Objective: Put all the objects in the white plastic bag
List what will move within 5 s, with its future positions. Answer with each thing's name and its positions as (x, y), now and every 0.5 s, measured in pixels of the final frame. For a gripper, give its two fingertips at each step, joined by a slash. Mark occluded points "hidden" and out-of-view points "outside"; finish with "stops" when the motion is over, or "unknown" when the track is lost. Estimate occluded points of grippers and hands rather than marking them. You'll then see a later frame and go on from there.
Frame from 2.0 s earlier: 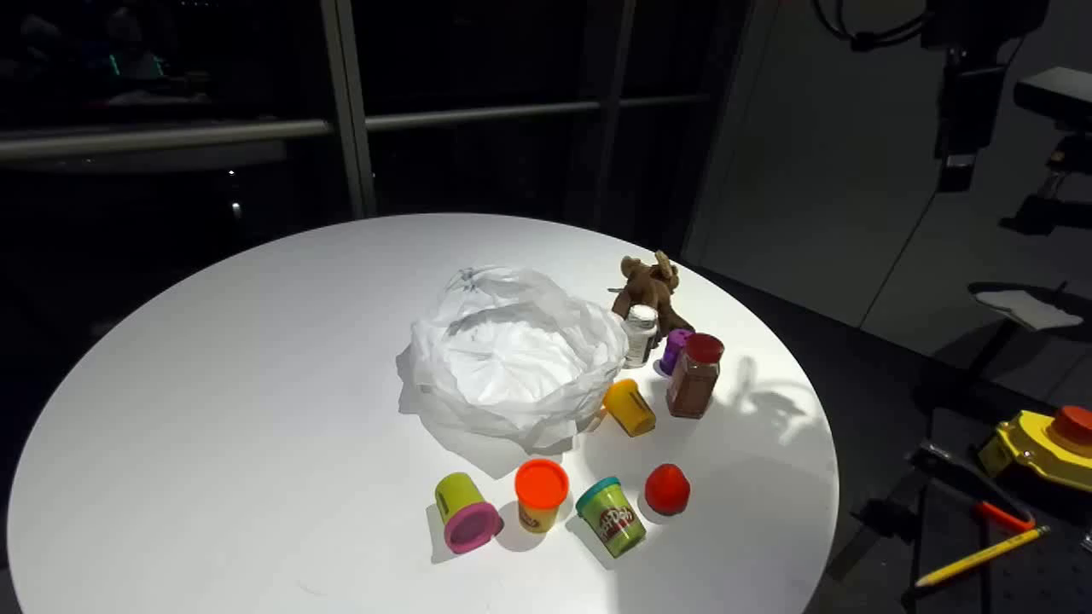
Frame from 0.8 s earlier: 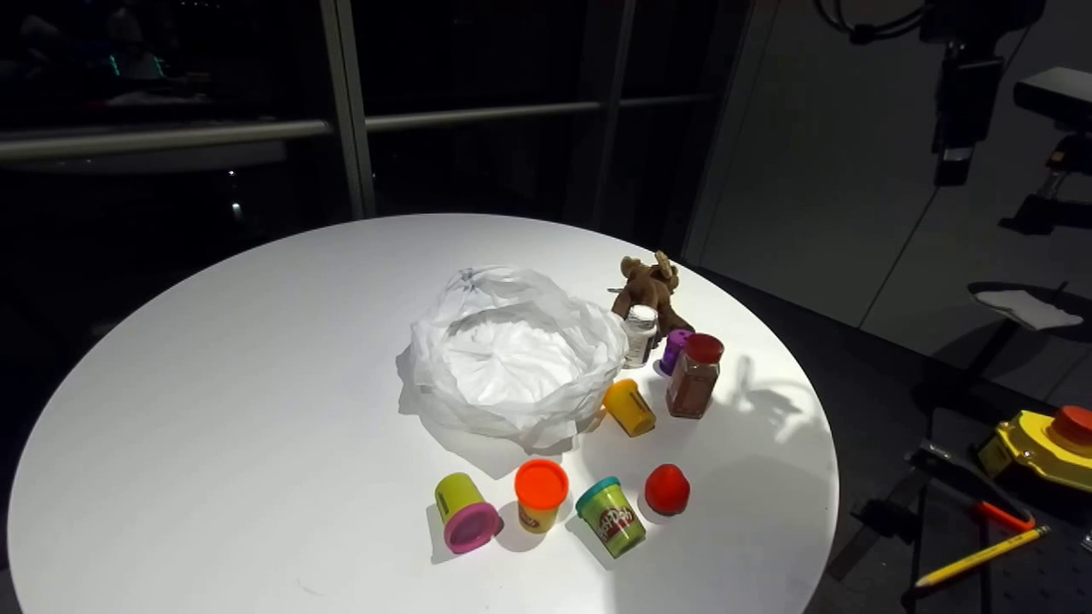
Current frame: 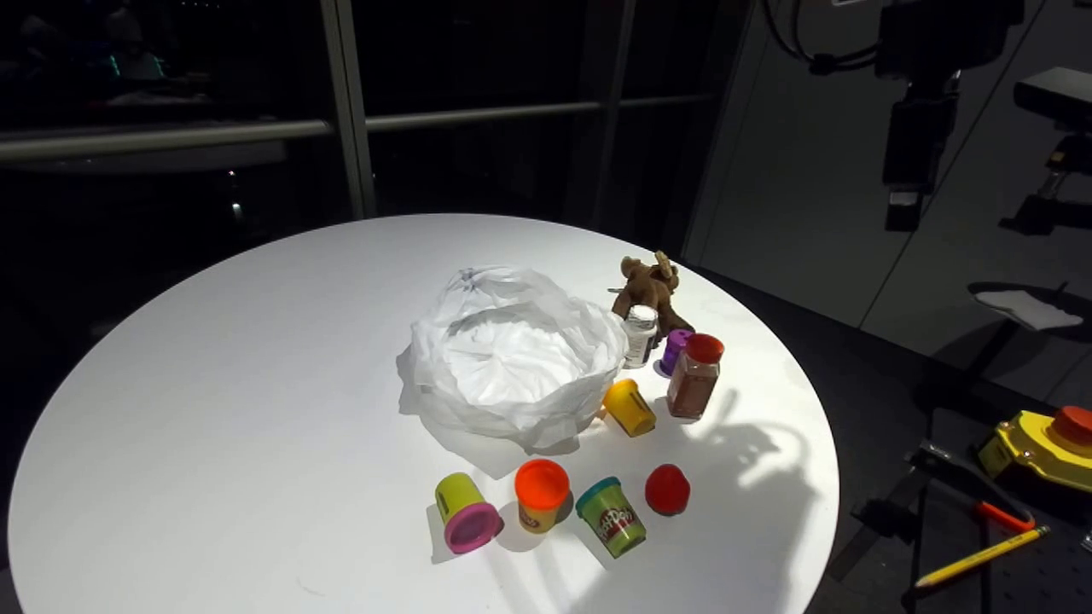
spice jar with red lid: (694, 377) (694, 377) (694, 377) (694, 377) (694, 377) (694, 354) (694, 331) (601, 253) (510, 324) (472, 332) (468, 335)
gripper: (917, 193)/(901, 228) (836, 259)/(787, 294) (768, 334)/(713, 370) (732, 347)/(675, 377) (723, 345)/(666, 368) (722, 353)/(688, 363) (717, 315)/(681, 324) (627, 208)/(587, 219) (526, 293)/(488, 307) (487, 305)/(451, 315) (491, 304)/(443, 312)

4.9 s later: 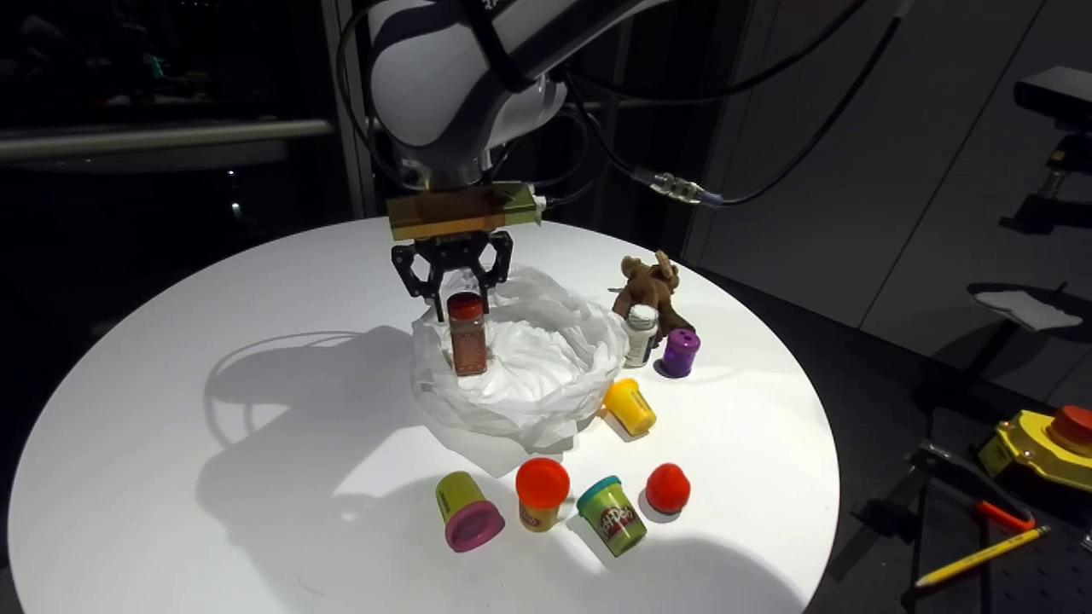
small white pill bottle: (638, 336) (638, 336) (638, 336) (638, 336) (638, 336) (638, 336) (638, 336) (640, 335) (644, 317) (629, 275) (551, 317)
gripper: (485, 309)/(445, 317) (532, 262)/(469, 273) (622, 253)/(577, 283) (681, 276)/(642, 306) (694, 307)/(653, 330) (679, 310)/(636, 333) (667, 303)/(623, 326) (656, 314)/(628, 327) (655, 304)/(634, 314) (638, 248)/(615, 257) (559, 286)/(533, 299)

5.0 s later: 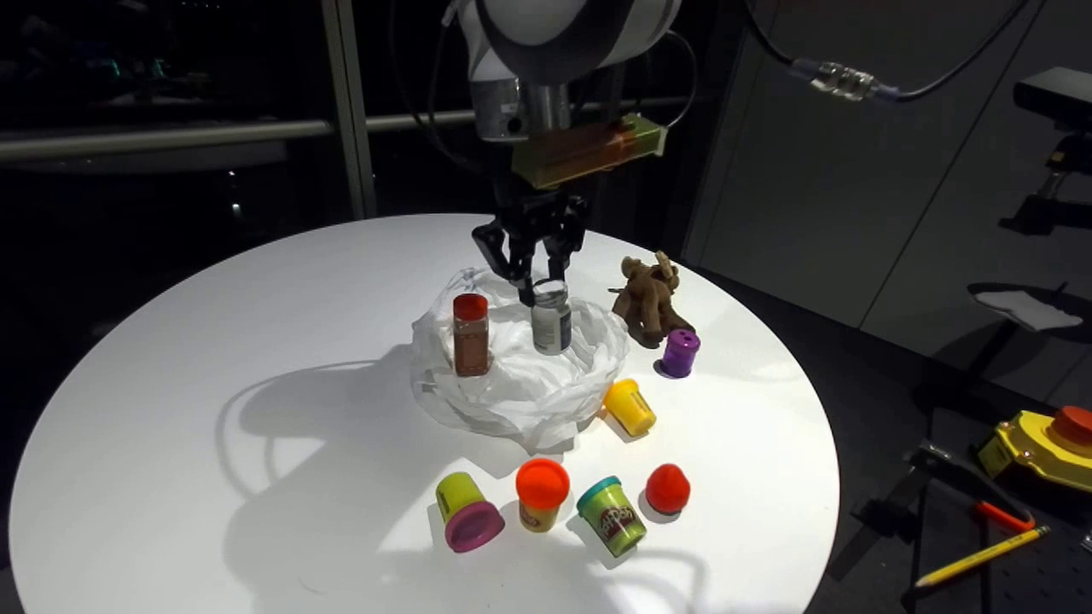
small white pill bottle: (551, 317) (521, 328) (522, 299) (507, 313) (494, 311) (498, 317) (498, 317) (498, 317) hidden hidden hidden
gripper: (559, 286)/(533, 299) (529, 307)/(501, 317) (537, 276)/(510, 280) (519, 296)/(492, 299) (509, 290)/(482, 292) (520, 264)/(471, 272) (519, 170)/(454, 181) (534, 255)/(464, 289) (559, 455)/(496, 540) (535, 504)/(465, 603) (518, 485)/(447, 576)

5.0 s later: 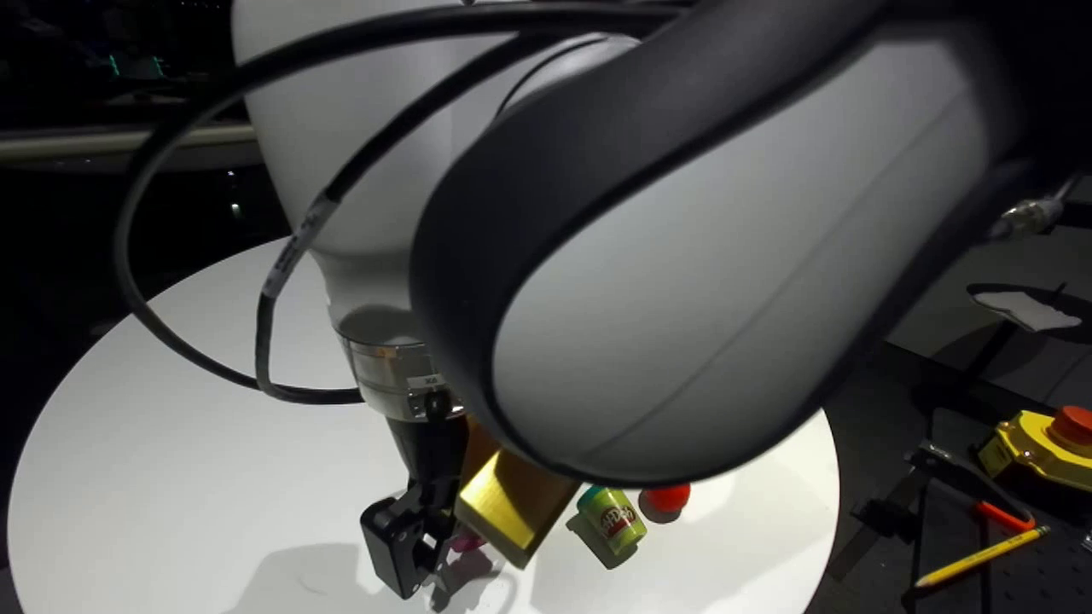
Play-Doh tub with pink lid: (466, 513) (466, 513) (475, 509) (486, 503) (494, 490) (479, 377) (509, 346) (514, 359) (514, 377) (517, 390) (517, 391)
gripper: (518, 485)/(447, 576) (480, 482)/(403, 566) (477, 470)/(406, 543) (491, 471)/(451, 512) (503, 464)/(474, 493) (485, 358)/(453, 382) (516, 320)/(488, 338) (533, 326)/(507, 342) (528, 346)/(502, 362) (531, 329)/(481, 358) (573, 297)/(515, 336)

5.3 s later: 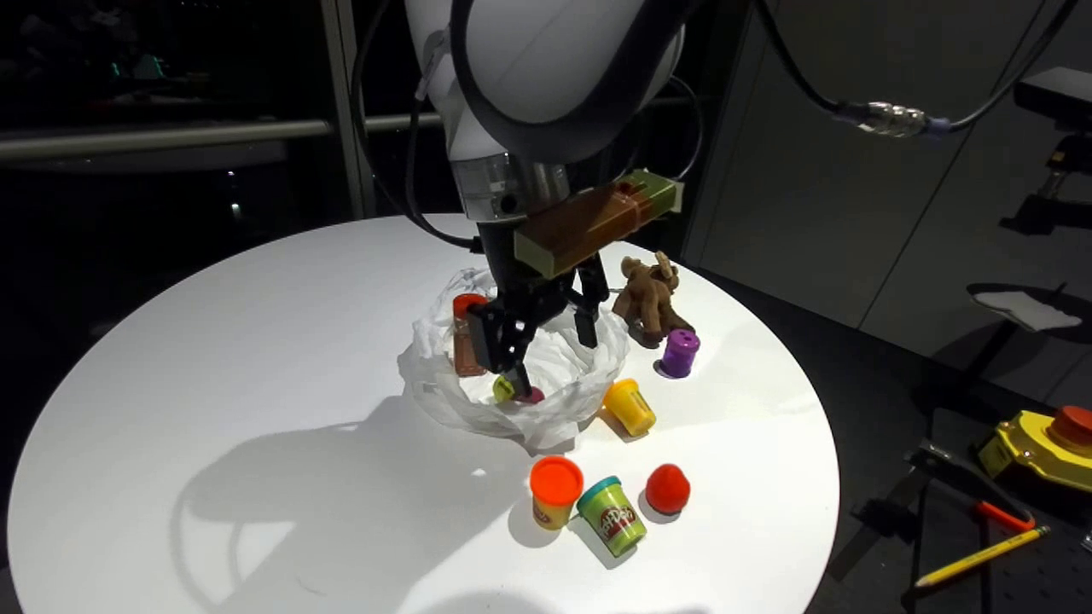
Play-Doh tub with orange lid: (555, 491) (555, 491) (555, 491) (555, 491) (555, 491) (552, 487) (549, 482) (553, 401) (542, 333) (530, 329) (528, 349)
gripper: (587, 343)/(528, 388) (609, 437)/(552, 498) (611, 457)/(558, 523) (607, 469)/(554, 540) (588, 472)/(535, 544) (575, 455)/(525, 522) (560, 466)/(532, 503) (558, 396)/(527, 425) (557, 284)/(525, 305) (543, 322)/(513, 341) (549, 321)/(504, 343)

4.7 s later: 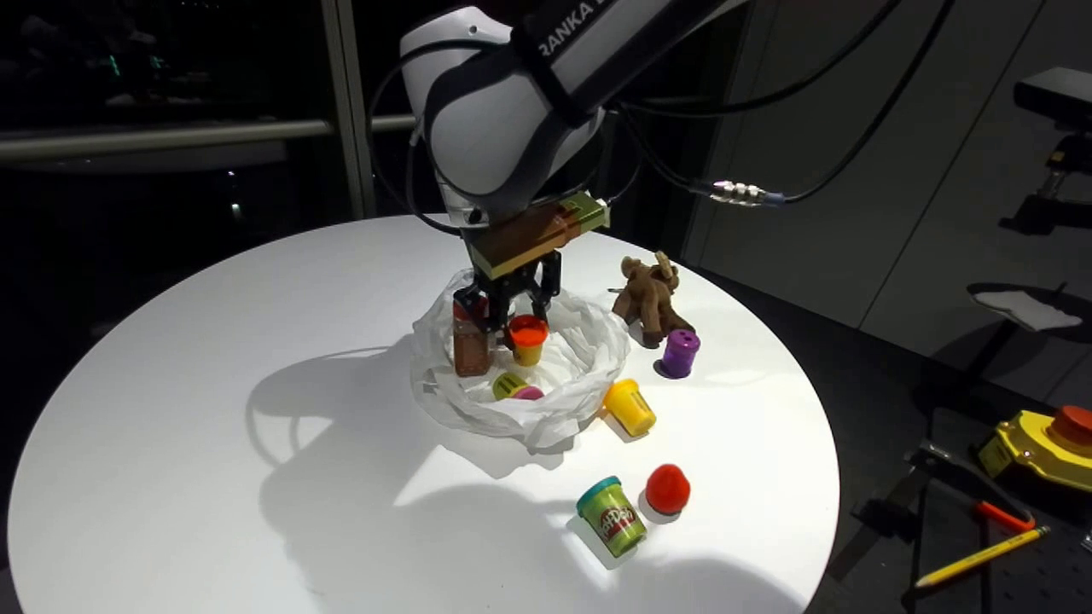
Play-Doh tub with teal lid: (611, 517) (611, 517) (611, 517) (611, 517) (611, 517) (611, 517) (611, 517) (611, 518) (603, 500) (581, 430) (540, 329)
gripper: (542, 327)/(513, 345) (552, 311)/(497, 334) (571, 264)/(513, 282) (632, 297)/(575, 326) (672, 414)/(617, 463) (663, 481)/(612, 552) (660, 508)/(611, 584) (628, 495)/(581, 555) (615, 493)/(588, 523) (594, 404)/(564, 428) (550, 295)/(519, 311)

